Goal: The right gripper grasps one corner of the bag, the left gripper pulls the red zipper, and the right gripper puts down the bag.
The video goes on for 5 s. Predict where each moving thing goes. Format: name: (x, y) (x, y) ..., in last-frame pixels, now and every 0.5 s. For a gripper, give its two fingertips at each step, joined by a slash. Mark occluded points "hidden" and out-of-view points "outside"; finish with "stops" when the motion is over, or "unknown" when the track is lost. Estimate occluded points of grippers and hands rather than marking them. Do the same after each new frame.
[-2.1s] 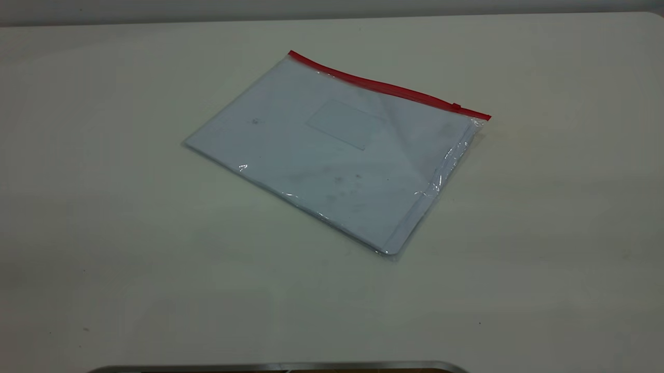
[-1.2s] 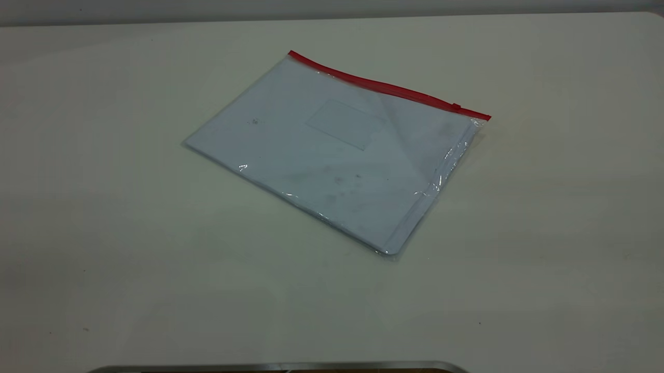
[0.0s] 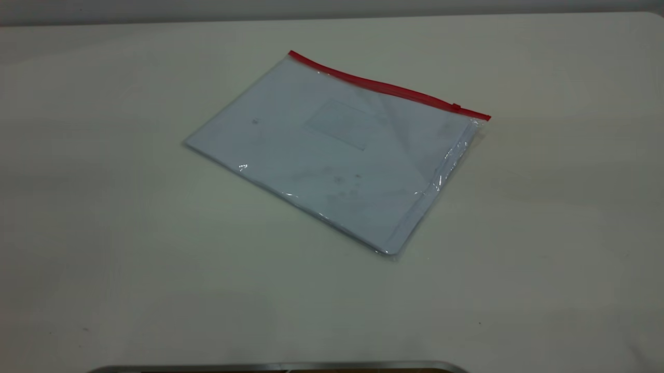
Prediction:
clear plastic bag with red zipper: (341, 146) (341, 146) (341, 146) (341, 146) (341, 146) (340, 146) (333, 144) (332, 158) (326, 178) (289, 161) (286, 151)
robot's left gripper: outside outside outside outside outside outside outside outside outside outside (318, 23)/(335, 28)
robot's right gripper: outside outside (529, 97)/(561, 99) (493, 109)/(514, 116) (473, 107)/(490, 118) (451, 120)/(468, 130) (446, 121)/(450, 123) (429, 146)/(430, 147) (407, 82)/(408, 82) (367, 89)/(368, 90) (371, 66)/(372, 66)

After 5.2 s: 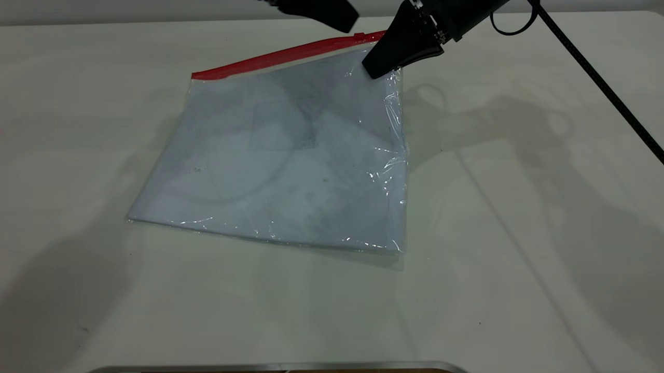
clear plastic bag with red zipper: (288, 147) (288, 147) (288, 147) (289, 147) (290, 147) (301, 141) (313, 134) (322, 130) (328, 127) (339, 122) (348, 119)
robot's left gripper: (350, 21)/(366, 27) (363, 37)/(379, 44) (369, 34)/(383, 39) (378, 38)/(389, 43) (381, 39)/(385, 41) (385, 37)/(386, 38) (383, 31)/(384, 32) (376, 27)/(378, 28) (357, 31)/(358, 33) (332, 46)/(334, 47) (293, 47)/(295, 49)
robot's right gripper: (371, 66)/(372, 66) (371, 66)/(372, 66) (371, 66)/(372, 66) (372, 66)/(372, 66) (372, 66)/(373, 66) (383, 60)/(384, 60) (398, 49)/(399, 50) (405, 43)/(406, 43) (412, 40)/(413, 40) (422, 33)/(423, 33) (435, 25)/(435, 26)

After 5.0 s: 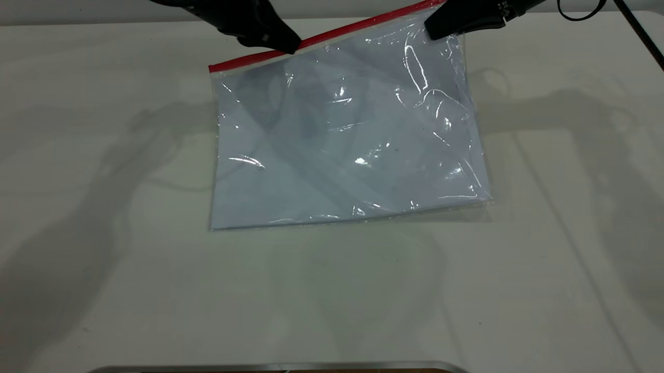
clear plastic bag with red zipper: (348, 119) (359, 113) (371, 107) (377, 119) (381, 137) stops
robot's left gripper: (296, 47)/(298, 49) (259, 54)/(261, 56) (237, 66)/(240, 68) (242, 14)/(258, 17) outside outside outside outside outside outside outside
robot's right gripper: (434, 27)/(435, 27) (444, 3)/(445, 3) (451, 1)/(452, 2) (444, 30)/(450, 31) (490, 86)/(503, 79) outside outside outside outside outside outside

